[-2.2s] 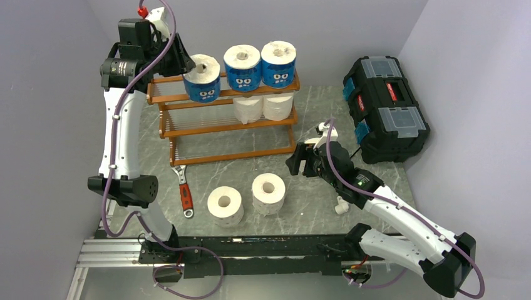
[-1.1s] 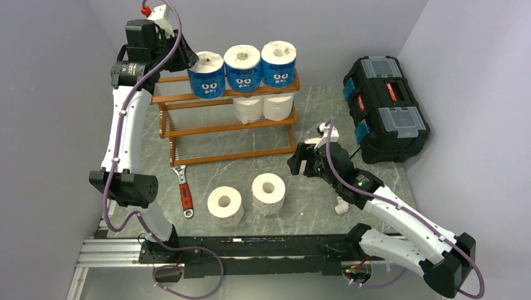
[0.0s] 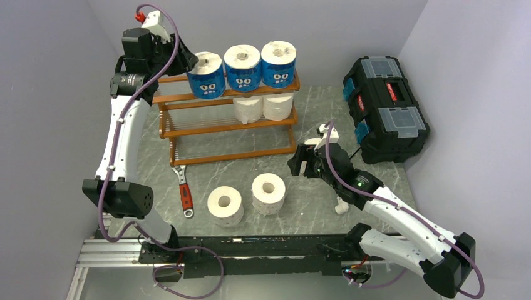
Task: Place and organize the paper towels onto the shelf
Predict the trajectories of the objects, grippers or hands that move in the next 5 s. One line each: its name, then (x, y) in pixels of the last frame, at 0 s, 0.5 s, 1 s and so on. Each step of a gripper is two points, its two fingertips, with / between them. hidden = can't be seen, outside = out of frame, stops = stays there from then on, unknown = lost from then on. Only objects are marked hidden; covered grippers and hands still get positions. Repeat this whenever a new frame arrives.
robot's left gripper: (186, 60)/(197, 58) (181, 58)/(197, 54) (169, 68)/(192, 67) (175, 85)/(200, 93) (187, 86)/(209, 94) (191, 78)/(212, 87) (192, 76)/(211, 85) (191, 79)/(209, 87) stops

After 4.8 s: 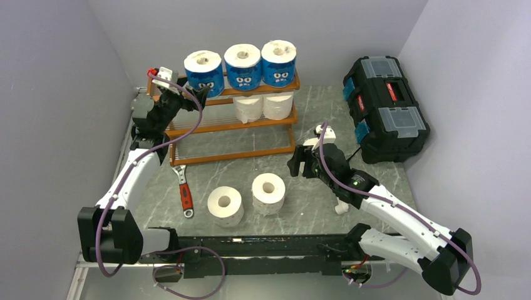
robot's left gripper: (188, 78)/(209, 87) (191, 77)/(211, 86) (190, 79)/(212, 88) (187, 83)/(210, 92) (172, 74)/(198, 82) (162, 58)/(177, 54) (166, 57)/(176, 50) (174, 57)/(182, 51) (177, 52)/(182, 47) (187, 54)/(192, 49) (194, 54)/(199, 50)
robot's right gripper: (289, 162)/(309, 161) (289, 163)/(309, 161) (289, 163)/(309, 161) (289, 163)/(309, 162) (287, 160)/(307, 158) (265, 130)/(279, 126) (231, 119)/(247, 110) (212, 111)/(228, 102) (208, 103)/(223, 95) (205, 97)/(222, 89) (205, 94)/(222, 87)

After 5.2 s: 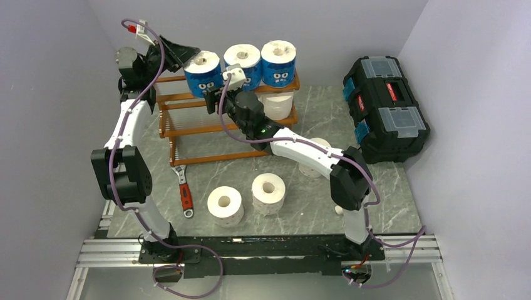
robot's left gripper: (196, 53)/(200, 49) (199, 50)/(203, 48) (203, 46)/(207, 44) (203, 49)/(207, 46) (198, 51)/(205, 45) (169, 40)/(178, 32) (166, 55)/(171, 51) (177, 75)/(179, 73) (188, 78)/(190, 77) (186, 80)/(190, 76) (138, 82)/(162, 68)
robot's right gripper: (204, 93)/(221, 86) (202, 93)/(220, 86) (204, 92)/(221, 85) (204, 92)/(223, 84) (205, 94)/(226, 85) (223, 97)/(245, 87) (278, 128)/(288, 125) (290, 149)/(298, 147) (292, 150)/(302, 148) (292, 150)/(303, 148) (288, 154)/(310, 151)

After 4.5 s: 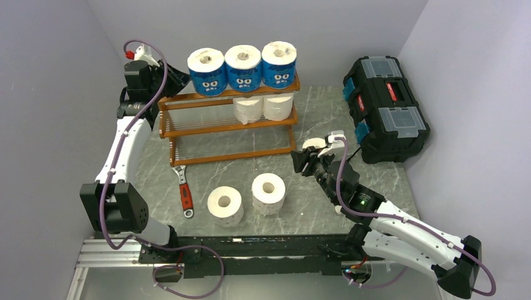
robot's left gripper: (186, 79)/(191, 76) (141, 81)/(163, 67) (142, 130)/(169, 121) (168, 158)/(192, 153) (181, 163)/(202, 156) (191, 168)/(209, 160) (195, 168)/(212, 159) stops
robot's right gripper: (292, 150)/(303, 148) (289, 153)/(310, 151) (286, 160)/(309, 159) (286, 144)/(309, 145) (275, 153)/(295, 151) (273, 176)/(291, 172) (271, 179)/(289, 175) (273, 172)/(293, 169) (271, 177)/(288, 173) (270, 186)/(284, 182) (272, 187)/(283, 183)

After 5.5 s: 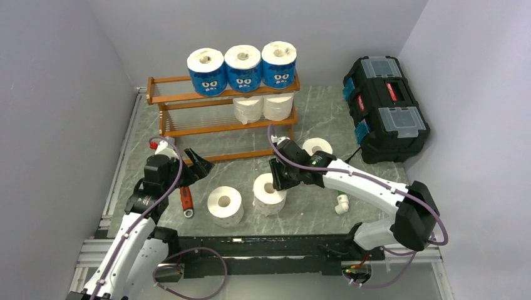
white dotted paper roll: (270, 194) (278, 175) (277, 161) (279, 153) (280, 147) (279, 145) (278, 143) (275, 141) stops
robot's right gripper: (275, 186)/(282, 184) (285, 169)/(292, 168) (284, 156)/(291, 158) (291, 147)/(297, 151) (290, 143)/(295, 148) (290, 143)/(295, 147) (287, 138)/(292, 143) (284, 135)/(289, 140) (283, 135)/(289, 140) (278, 132)/(288, 141) (283, 128)/(296, 138)

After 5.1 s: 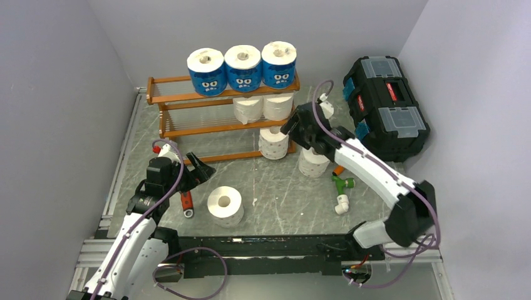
white dotted paper roll: (273, 141) (273, 141) (273, 141) (273, 141) (273, 140) (274, 136) (274, 133) (275, 132) stops
robot's right gripper: (283, 128)/(296, 137) (275, 152)/(289, 149) (276, 150)/(279, 149) (275, 153)/(285, 152) (273, 151)/(285, 150) (273, 144)/(285, 144) (275, 142)/(287, 142) (277, 142)/(289, 142) (277, 139)/(290, 140) (277, 138)/(290, 139) (270, 139)/(286, 137)

